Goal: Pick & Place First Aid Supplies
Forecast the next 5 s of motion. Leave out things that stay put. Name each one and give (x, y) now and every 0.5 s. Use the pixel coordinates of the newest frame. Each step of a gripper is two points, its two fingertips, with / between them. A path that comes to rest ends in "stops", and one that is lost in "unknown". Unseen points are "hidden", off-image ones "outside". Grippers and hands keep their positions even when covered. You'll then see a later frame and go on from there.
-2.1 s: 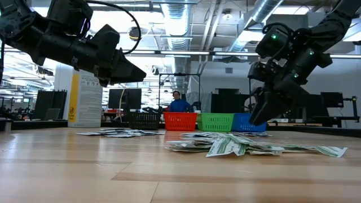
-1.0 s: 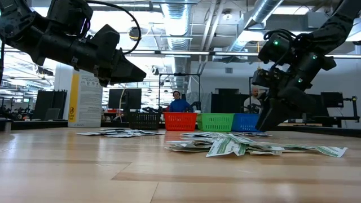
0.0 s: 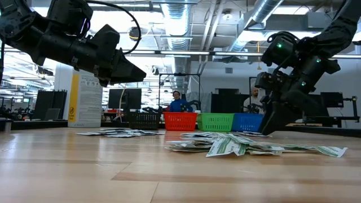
small white wipe packet: (254, 133) (254, 133) (255, 133) (248, 129) (239, 121) (236, 112) (234, 103) (239, 94) (243, 107) hidden hidden
robot's right gripper: (263, 135)/(259, 132) (263, 135)/(260, 133) (263, 135)/(263, 135) (254, 125)/(254, 125) (244, 115)/(244, 115) (239, 104)/(239, 104) (240, 99)/(240, 99) (244, 87)/(244, 87) (244, 102)/(244, 102) (241, 102)/(243, 101) (242, 114)/(241, 113)

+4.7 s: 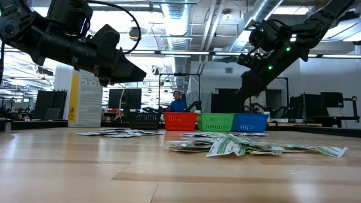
small white wipe packet: (253, 134) (253, 134) (253, 134) (253, 134) (249, 134) (250, 133) (255, 122) (252, 100) (251, 100) (248, 93) (246, 94)
small white wipe packet: (257, 135) (257, 135) (257, 135) (257, 135) (254, 135) (254, 135) (263, 135) stops
small white wipe packet: (259, 135) (259, 135) (259, 135) (259, 135) (257, 136) (256, 136) (266, 136) stops
robot's right gripper: (233, 102)/(234, 102) (254, 124)/(251, 123) (264, 132)/(259, 130) (268, 144)/(259, 139) (266, 148)/(261, 145) (266, 148)/(264, 147) (266, 127)/(266, 127) (257, 100)/(257, 100) (254, 101)/(254, 101) (249, 95)/(249, 95) (247, 93)/(247, 93)

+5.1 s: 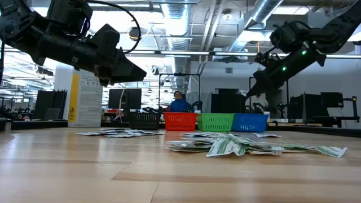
small white wipe packet: (265, 135) (265, 135) (265, 135) (265, 135) (262, 135) (256, 134) (255, 129) (252, 115) (249, 102) (243, 97) (245, 98)
small white wipe packet: (269, 136) (269, 136) (269, 136) (269, 136) (267, 136) (260, 136) (262, 136) (264, 136) stops
robot's right gripper: (247, 97)/(247, 97) (242, 102)/(244, 102) (239, 107)/(241, 106) (265, 132)/(262, 129) (269, 142)/(266, 139) (266, 147)/(264, 145) (265, 146)/(265, 146) (258, 125)/(258, 125) (246, 98)/(246, 98) (241, 94)/(241, 94) (244, 95)/(244, 95)

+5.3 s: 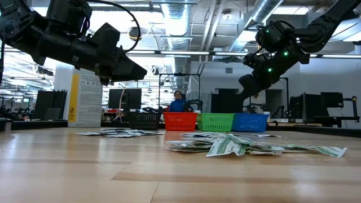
small white wipe packet: (267, 136) (267, 136) (267, 136) (265, 136) (258, 135) (253, 130) (251, 122) (249, 115) hidden hidden hidden
robot's right gripper: (241, 96)/(244, 94) (235, 101)/(236, 101) (256, 119)/(253, 119) (263, 129)/(260, 128) (254, 149)/(252, 148) (257, 147)/(256, 147) (256, 142)/(255, 141) (250, 120)/(250, 120) (245, 92)/(245, 92) (244, 102)/(245, 102) (243, 105)/(245, 104)

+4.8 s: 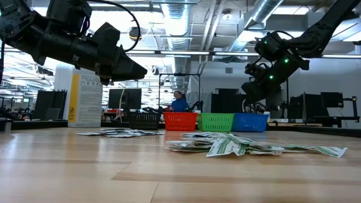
robot's left gripper: (144, 76)/(146, 73) (144, 76)/(146, 73) (144, 76)/(146, 73) (144, 76)/(146, 72) (136, 116)/(135, 114) (119, 100)/(116, 97) (102, 117)/(99, 119) (103, 126)/(99, 131) (104, 127)/(101, 132) (104, 129)/(102, 131) (107, 126)/(107, 126)
robot's right gripper: (244, 105)/(245, 104) (224, 91)/(225, 91) (237, 111)/(235, 111) (233, 114)/(230, 113) (252, 114)/(249, 114) stops

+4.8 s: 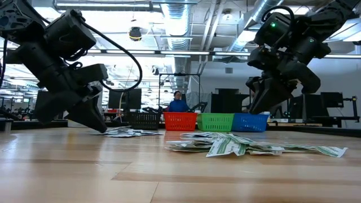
white printed sachet: (117, 129) (117, 130) (117, 130) (117, 130) (120, 130) (118, 130) (131, 114) (140, 96) (146, 97) (149, 101) hidden
robot's left gripper: (104, 129)/(104, 129) (111, 122)/(111, 122) (116, 120)/(115, 122) (112, 126)/(108, 130) (109, 129)/(106, 133) (108, 130)/(108, 130) (125, 111)/(125, 111) (138, 90)/(138, 90) (143, 87)/(143, 87) (146, 100)/(146, 100) (146, 100)/(146, 100)

